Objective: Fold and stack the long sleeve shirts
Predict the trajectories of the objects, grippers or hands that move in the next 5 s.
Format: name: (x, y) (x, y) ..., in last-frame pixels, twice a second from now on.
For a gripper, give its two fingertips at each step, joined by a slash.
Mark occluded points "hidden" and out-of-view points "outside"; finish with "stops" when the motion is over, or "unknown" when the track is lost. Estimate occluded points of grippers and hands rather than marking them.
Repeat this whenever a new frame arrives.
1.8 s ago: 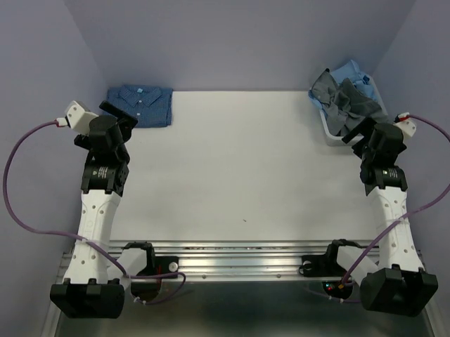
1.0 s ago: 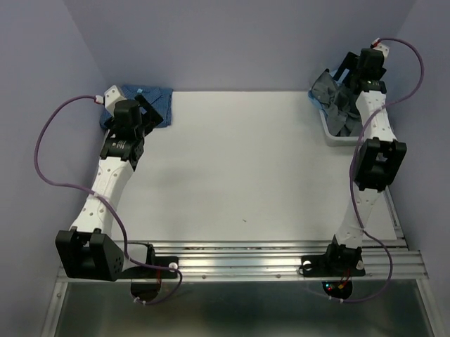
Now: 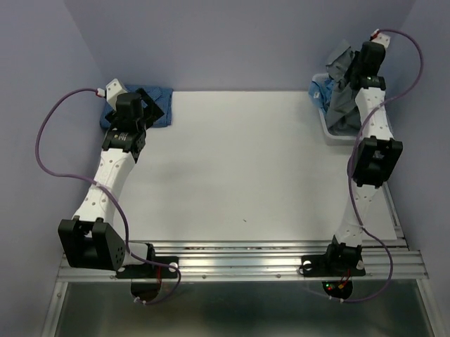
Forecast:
grey long sleeve shirt: (347, 93) (345, 60) (268, 128) (223, 170) (226, 171) (226, 171) (226, 171) (215, 118) (216, 115) (236, 122) (244, 135)
robot's left gripper: (135, 122)/(155, 107) (134, 117)/(154, 102) (117, 125)/(137, 107) (138, 151)/(158, 136) (179, 182)/(201, 176) (169, 185)/(190, 180) (187, 176)/(187, 176) (146, 118)/(146, 118) (64, 115)/(64, 115) (28, 118)/(28, 118) outside
robot's right gripper: (356, 70)/(356, 70) (344, 3)/(345, 3) (252, 35)/(253, 34) (279, 129)/(299, 131) (253, 98)/(274, 94) (243, 114)/(261, 109) (253, 112)/(253, 112) (272, 61)/(272, 61) (345, 20)/(345, 20) (420, 37)/(420, 37) (449, 46)/(449, 46)

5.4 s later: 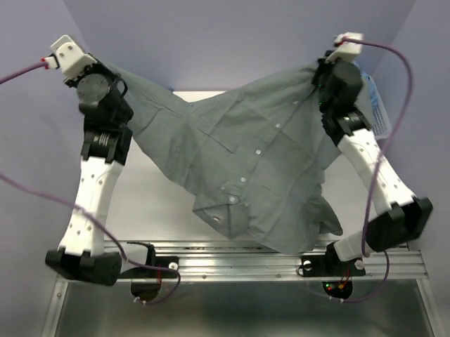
grey long sleeve shirt: (241, 156) (234, 165) (233, 166) (233, 162) (232, 152) (229, 148) (229, 148) (229, 148) (230, 147) (231, 146) (230, 133)
robot's left gripper: (86, 58)/(86, 58) (125, 92)/(145, 81) (173, 140)/(193, 129) (183, 166)/(202, 156) (186, 126)/(204, 119) (178, 116)/(199, 110) (180, 200)/(199, 188) (187, 205)/(205, 194) (194, 187)/(194, 187) (195, 178)/(195, 178) (190, 138)/(190, 138)
robot's right gripper: (326, 59)/(326, 59) (274, 107)/(296, 107) (271, 123)/(293, 122) (274, 138)/(294, 139) (275, 147)/(295, 150) (276, 144)/(295, 148) (288, 145)/(308, 154) (297, 146)/(318, 157) (303, 160)/(324, 170) (304, 169)/(313, 173) (308, 151)/(308, 151)

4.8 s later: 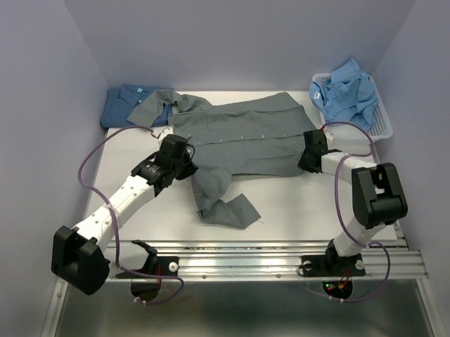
grey long sleeve shirt: (231, 143) (229, 117) (225, 121) (220, 150) (234, 151) (230, 154) (227, 156) (228, 155) (232, 149) stops
robot's left gripper: (195, 167)/(195, 167) (156, 87)/(156, 87) (81, 70)/(81, 70) (45, 34)/(45, 34) (143, 62)/(143, 62) (158, 80)/(178, 73) (170, 105)/(192, 98) (183, 145)/(203, 138) (181, 145)/(200, 139) (181, 124)/(201, 120) (178, 185)/(199, 177)
robot's right gripper: (305, 166)/(305, 166) (330, 91)/(330, 91) (393, 74)/(393, 74) (405, 87)/(405, 87) (306, 88)/(306, 88) (278, 102)/(298, 102) (267, 121)/(287, 120) (273, 140)/(293, 140) (278, 133)/(298, 133) (277, 134)/(297, 133) (286, 144)/(307, 149)

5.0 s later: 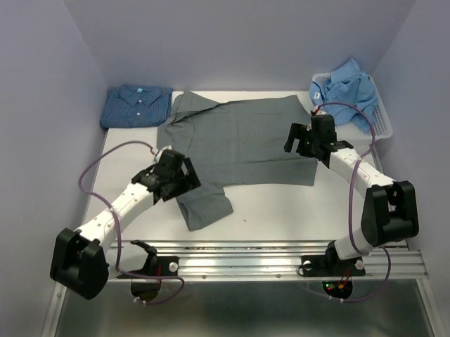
grey long sleeve shirt: (230, 147) (230, 147) (231, 147) (233, 144) (236, 140) (236, 142) (237, 149) (238, 158) (237, 150) (236, 146) (237, 141)
robot's left gripper: (177, 194)/(198, 185) (188, 236)/(209, 225) (197, 221)/(197, 221) (206, 201)/(206, 201) (205, 177)/(205, 177) (201, 173)/(201, 173) (187, 190)/(187, 190) (190, 185)/(190, 185) (187, 145)/(187, 145) (193, 129)/(193, 129) (197, 120)/(199, 119)
robot's right gripper: (286, 146)/(307, 151) (286, 150)/(307, 156) (291, 149)/(313, 155) (301, 171)/(323, 180) (300, 180)/(320, 189) (309, 179)/(311, 180) (316, 197)/(316, 197) (319, 192)/(319, 192) (317, 169)/(317, 169) (314, 158)/(314, 158) (312, 153)/(313, 154)

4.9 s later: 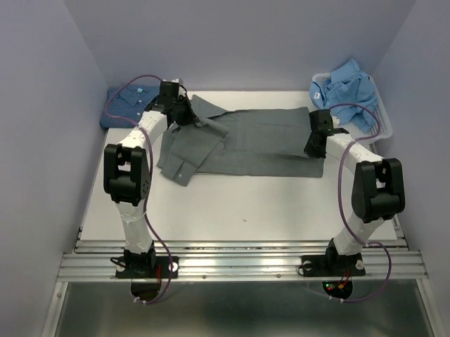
robot's left gripper: (197, 120)/(197, 120) (186, 119)/(205, 112) (130, 141)/(148, 124) (116, 166)/(133, 147) (119, 166)/(137, 148) (118, 166)/(135, 148) (124, 163)/(141, 145) (143, 161)/(158, 144) (163, 163)/(179, 148) (182, 159)/(199, 146) (192, 159)/(210, 148)
robot's right gripper: (313, 155)/(313, 155) (291, 138)/(312, 144) (200, 171)/(215, 155) (168, 186)/(177, 171) (176, 180)/(178, 177) (183, 175)/(183, 175) (224, 128)/(224, 128) (264, 138)/(264, 138) (286, 142)/(286, 142) (295, 149)/(295, 149) (311, 154)/(311, 153)

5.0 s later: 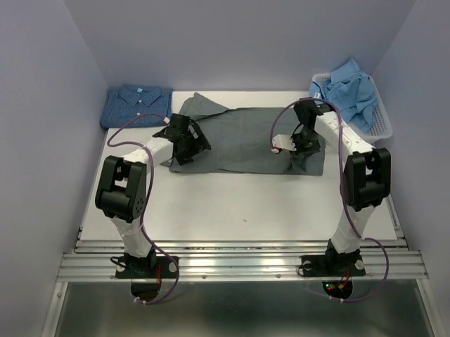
grey long sleeve shirt: (243, 138) (243, 138) (243, 138) (241, 141) (235, 162) (233, 180) stops
robot's left gripper: (193, 159)/(210, 148) (192, 160)/(209, 149) (192, 155)/(210, 144) (190, 164)/(208, 154) (183, 192)/(201, 181) (170, 168)/(190, 156) (166, 132)/(187, 127) (173, 146)/(193, 143) (166, 162)/(187, 160) (175, 158)/(175, 158) (177, 144)/(177, 144)
robot's right gripper: (310, 155)/(310, 155) (318, 163)/(312, 143) (289, 128)/(300, 107) (273, 155)/(293, 155) (276, 179)/(296, 184) (280, 169)/(301, 174) (282, 156)/(305, 160) (283, 160)/(306, 163) (283, 162)/(306, 164) (290, 152)/(312, 156) (285, 130)/(306, 135)

